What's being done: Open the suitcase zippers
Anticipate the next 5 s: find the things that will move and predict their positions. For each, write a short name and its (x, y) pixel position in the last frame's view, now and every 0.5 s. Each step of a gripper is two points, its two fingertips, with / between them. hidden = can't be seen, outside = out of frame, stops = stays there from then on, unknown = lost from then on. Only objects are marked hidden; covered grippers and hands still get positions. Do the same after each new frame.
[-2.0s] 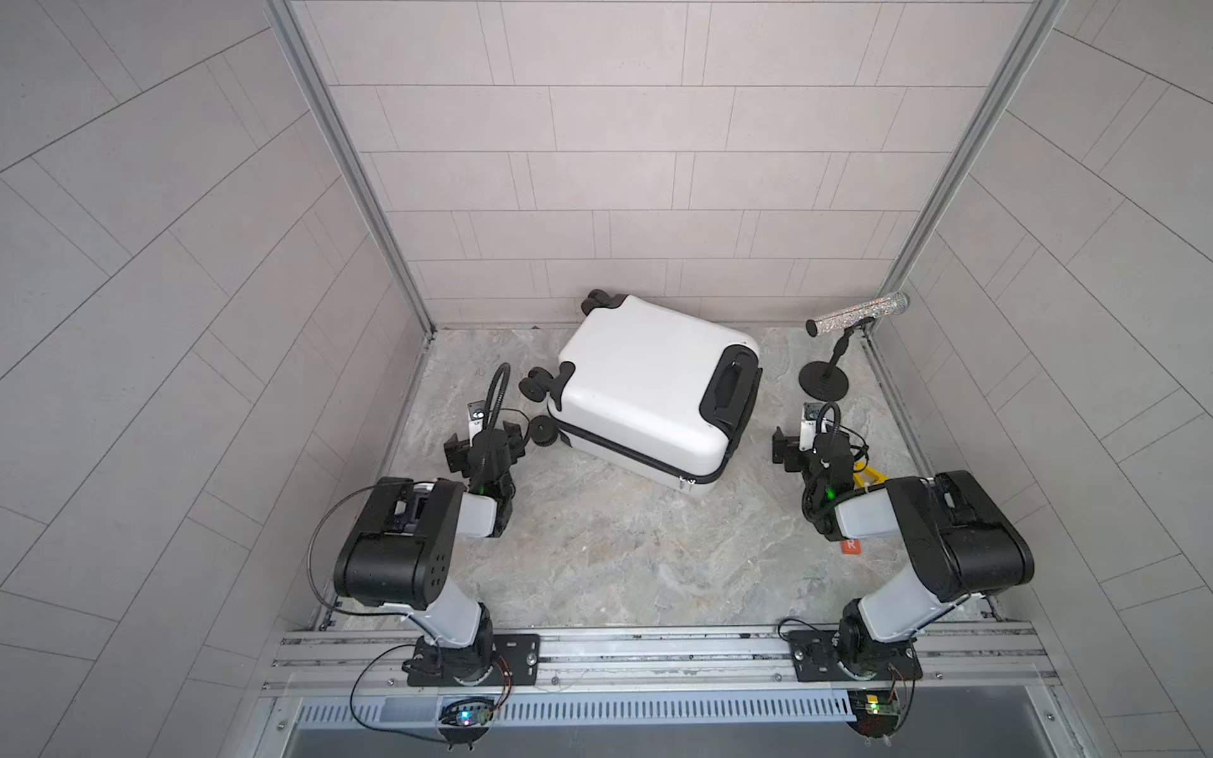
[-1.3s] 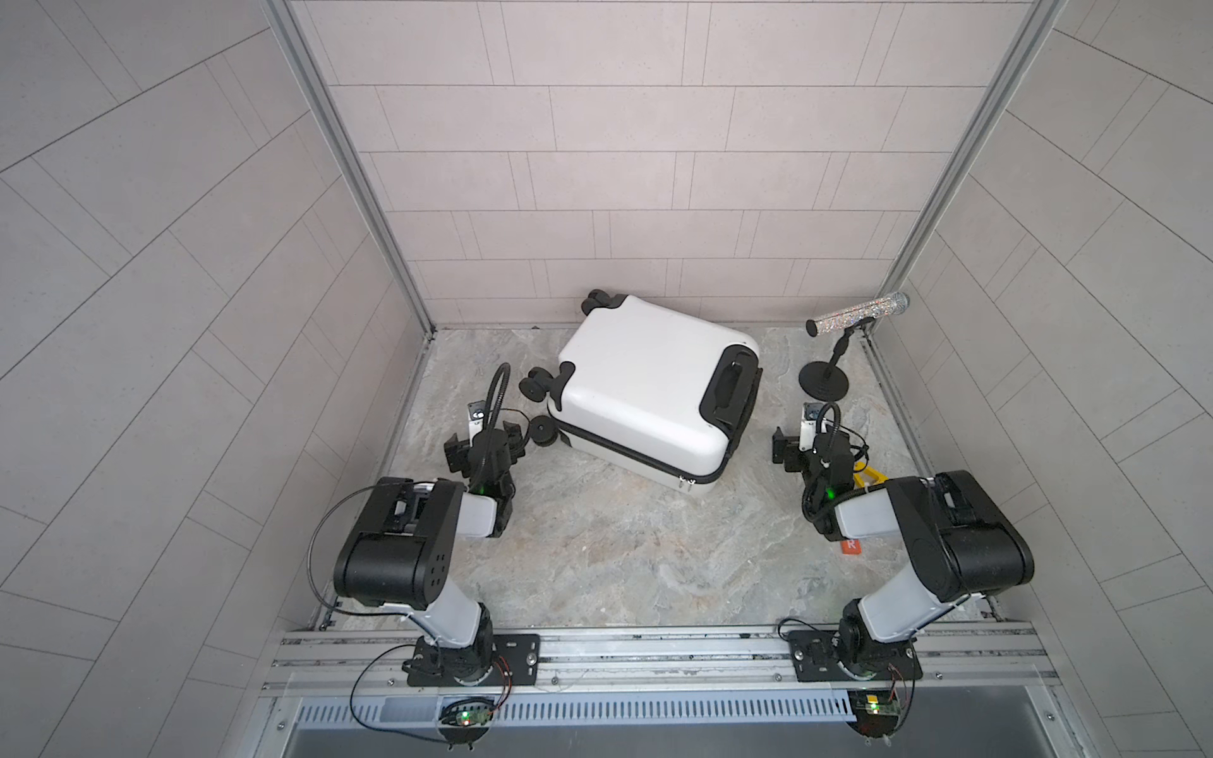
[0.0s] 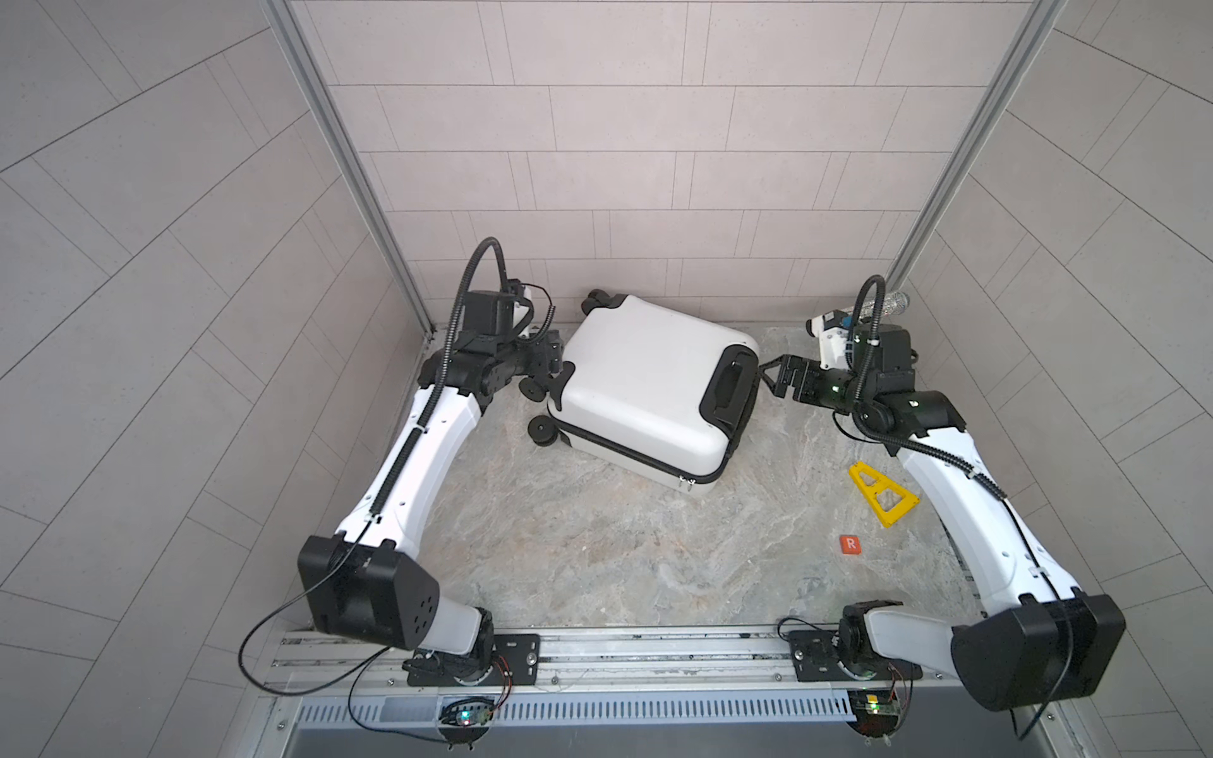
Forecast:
left gripper: (559, 371)/(559, 351) (570, 377)/(571, 356) (577, 379)/(578, 358) (580, 380)/(581, 359) (585, 373)/(587, 352) (592, 367)/(594, 347) (600, 361)/(602, 341) (599, 378)/(601, 360) (589, 415)/(591, 398) (603, 413)/(601, 396) (606, 400)/(605, 385)
right gripper: (770, 390)/(762, 366) (761, 393)/(759, 368) (747, 398)/(749, 375) (733, 414)/(737, 392) (716, 433)/(723, 410) (723, 426)/(727, 404) (731, 420)/(732, 397) (735, 421)/(733, 401) (732, 464)/(732, 442) (720, 449)/(722, 428) (720, 438)/(720, 417)

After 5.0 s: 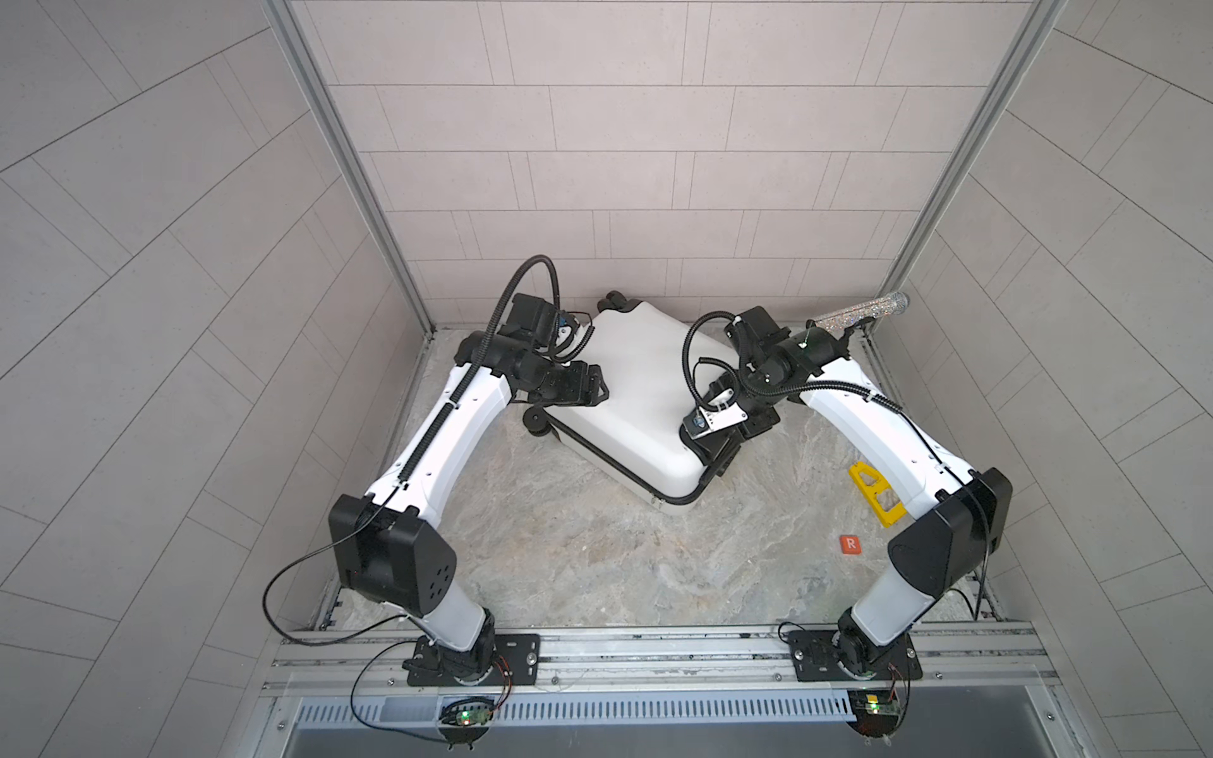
white hard-shell suitcase: (648, 398) (648, 398) (643, 398) (635, 403) (635, 404) (635, 404) (635, 404) (651, 400) (675, 396) stops
left gripper: (606, 400)/(605, 385) (610, 389)/(608, 374) (610, 373)/(610, 357) (610, 370)/(612, 354) (589, 396)/(593, 381) (577, 407)/(580, 390) (583, 406)/(587, 390) (578, 413)/(586, 397) (598, 443)/(582, 428) (617, 468)/(603, 454) (627, 479)/(617, 468)
right gripper: (720, 438)/(720, 417) (720, 441)/(722, 420) (704, 454)/(706, 435) (686, 476)/(687, 457) (689, 465)/(695, 446) (690, 467)/(694, 448) (685, 475)/(688, 456) (689, 449)/(692, 430) (706, 424)/(704, 405) stops

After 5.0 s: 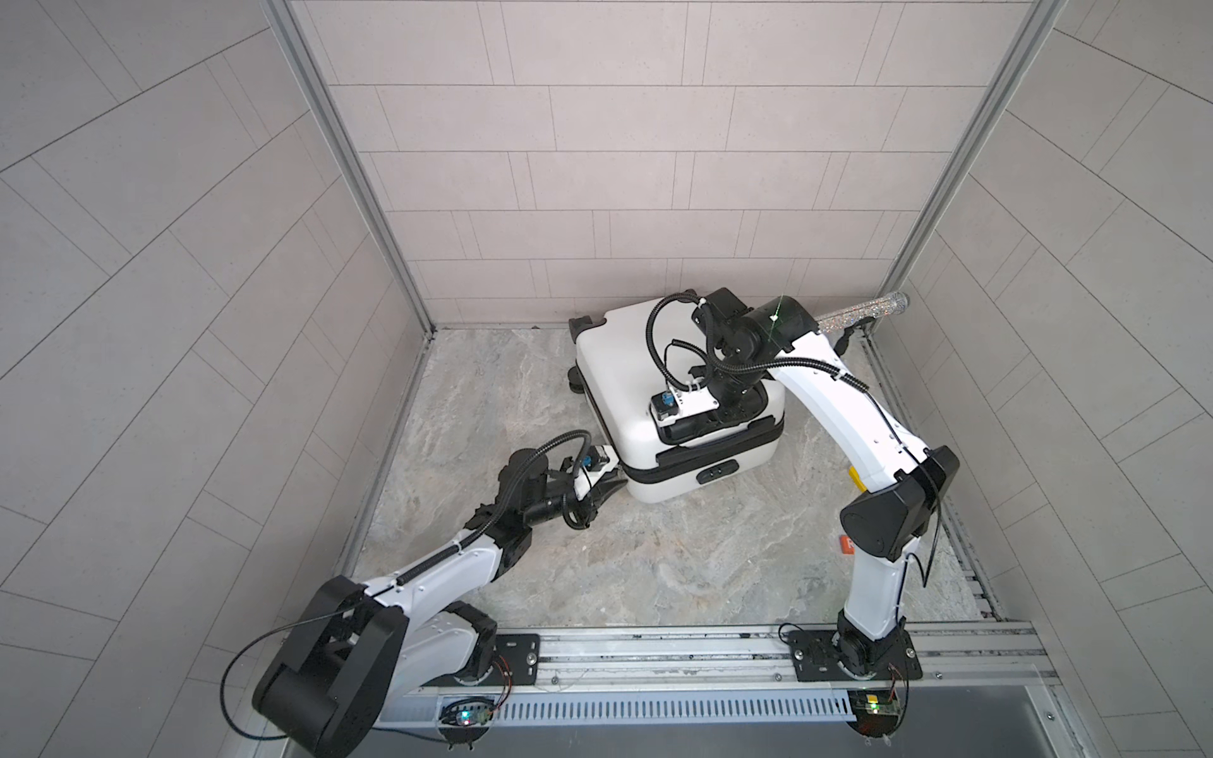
white hard-shell suitcase: (677, 396) (677, 396) (680, 392) (666, 390) (637, 388) stops
left gripper: (627, 479)/(618, 468) (624, 472)/(618, 466) (618, 470)/(614, 464) (608, 467)/(603, 460) (627, 469)/(617, 458) (646, 476)/(634, 466) (660, 490)/(651, 474) (648, 497)/(637, 477) (641, 498)/(632, 476) (634, 488)/(631, 469) (638, 456)/(634, 437)
right gripper: (707, 423)/(705, 404) (707, 423)/(705, 404) (696, 421)/(694, 402) (663, 417)/(664, 398) (603, 407)/(611, 388) (589, 404)/(601, 387) (589, 409)/(601, 391) (620, 429)/(625, 410) (640, 430)/(643, 411) (686, 445)/(685, 426) (716, 468)/(723, 459)

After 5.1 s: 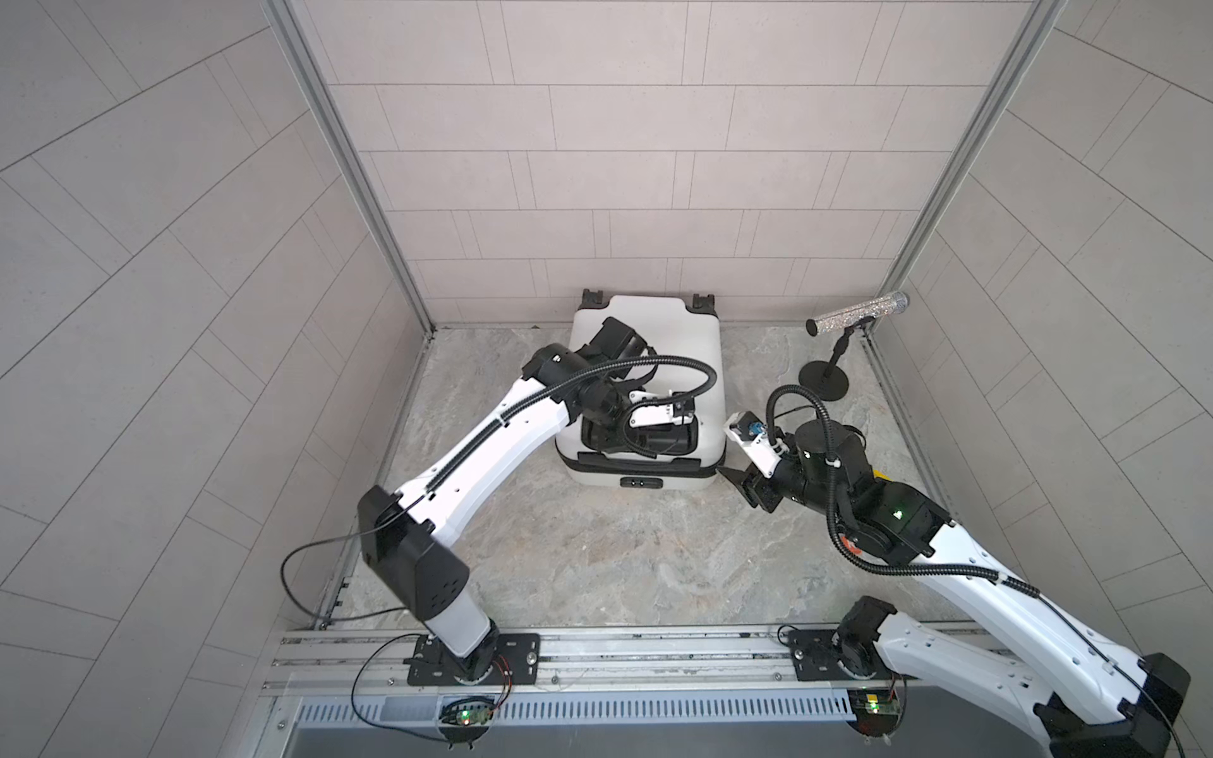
white hard-shell suitcase: (643, 390) (643, 390) (643, 391) (638, 395) (621, 406) (618, 409) (618, 409) (618, 409) (618, 409) (617, 414) (618, 424)
left gripper: (639, 449)/(635, 430) (644, 449)/(642, 430) (647, 447)/(645, 428) (637, 447)/(635, 428) (617, 454)/(615, 435) (612, 458)/(610, 439) (612, 457)/(610, 438) (612, 457)/(610, 438) (612, 457)/(610, 438) (611, 465)/(609, 446) (610, 479)/(612, 462)
right gripper: (720, 472)/(730, 466) (729, 472)/(738, 468) (731, 476)/(741, 473) (722, 492)/(735, 485) (701, 501)/(719, 482) (696, 492)/(710, 479) (701, 487)/(707, 481) (701, 489)/(707, 481) (703, 485)/(707, 481) (708, 469)/(711, 464) (709, 450)/(711, 444)

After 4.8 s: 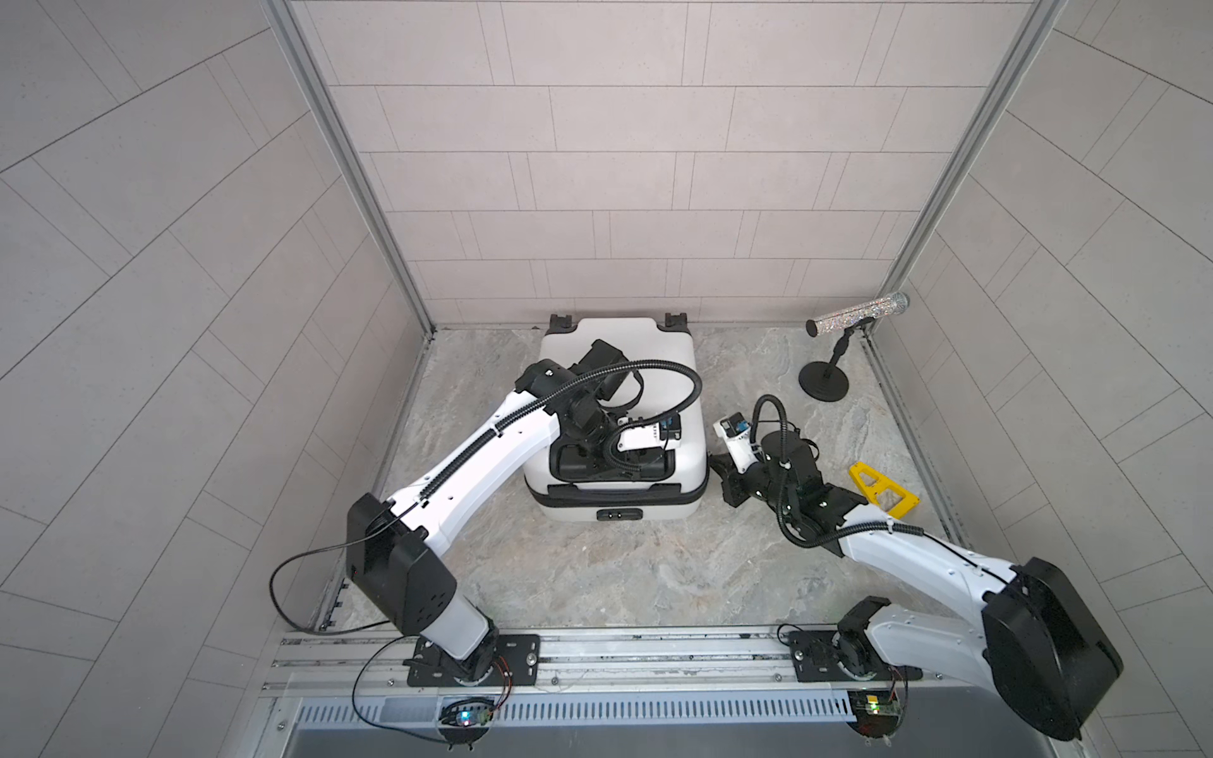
left gripper: (608, 474)/(606, 455) (614, 488)/(619, 473) (605, 443)/(623, 417) (579, 398)/(579, 376) (581, 369)/(578, 351) (595, 351)/(595, 332) (575, 379)/(576, 356) (551, 406)/(556, 383) (527, 433)/(537, 410) (508, 455)/(521, 432) (506, 447)/(520, 426)
right gripper: (709, 460)/(711, 455) (710, 433)/(712, 428) (711, 421)/(713, 415) (711, 424)/(713, 418) (704, 439)/(706, 433) (684, 466)/(688, 460) (683, 466)/(687, 460) (685, 464)/(689, 458) (686, 462)/(692, 456) (700, 454)/(706, 448) (720, 450)/(730, 443)

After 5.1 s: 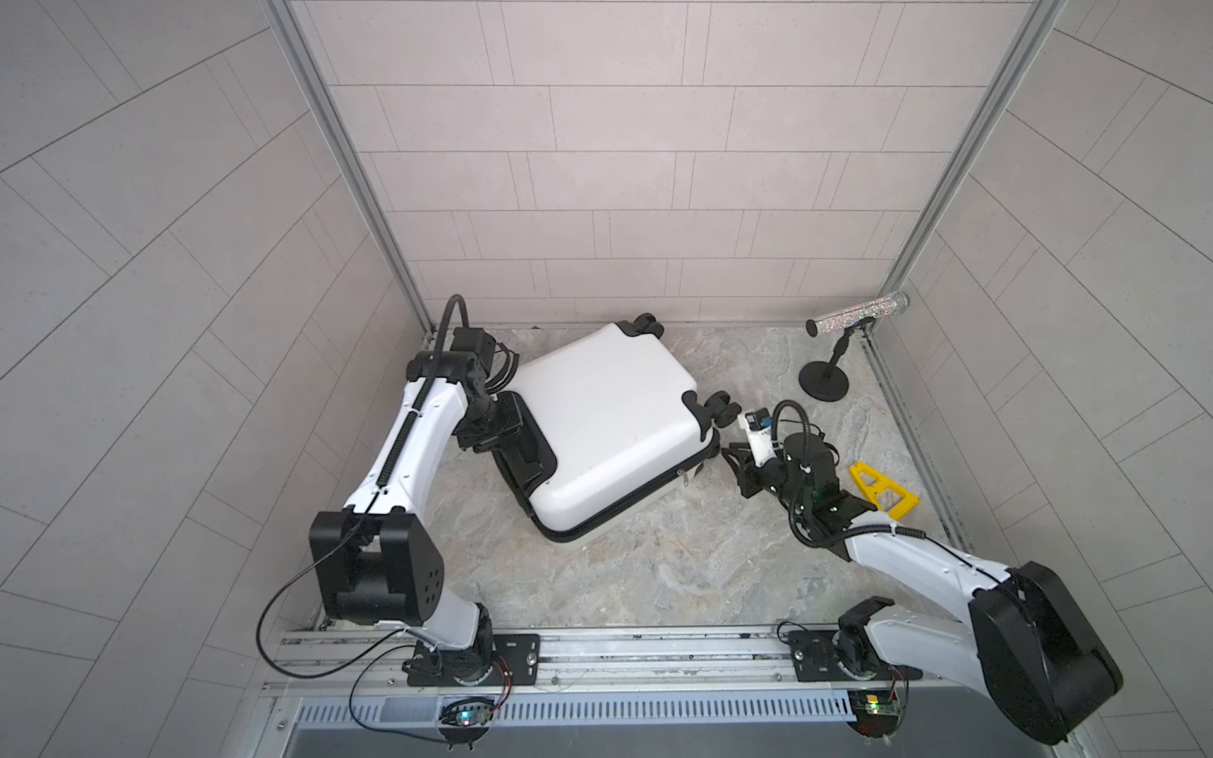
left gripper: (506, 445)/(519, 424) (506, 445)/(519, 424) (504, 443)/(517, 423) (504, 443)/(518, 422) (504, 440)/(519, 420) (534, 421)/(546, 399) (615, 405)/(626, 383) (708, 432)/(727, 416) (721, 437)/(742, 421) stops
right gripper: (722, 451)/(734, 443) (684, 496)/(696, 481) (670, 488)/(682, 474) (686, 475)/(691, 469) (709, 463)/(714, 457) (721, 459)/(725, 454) stops

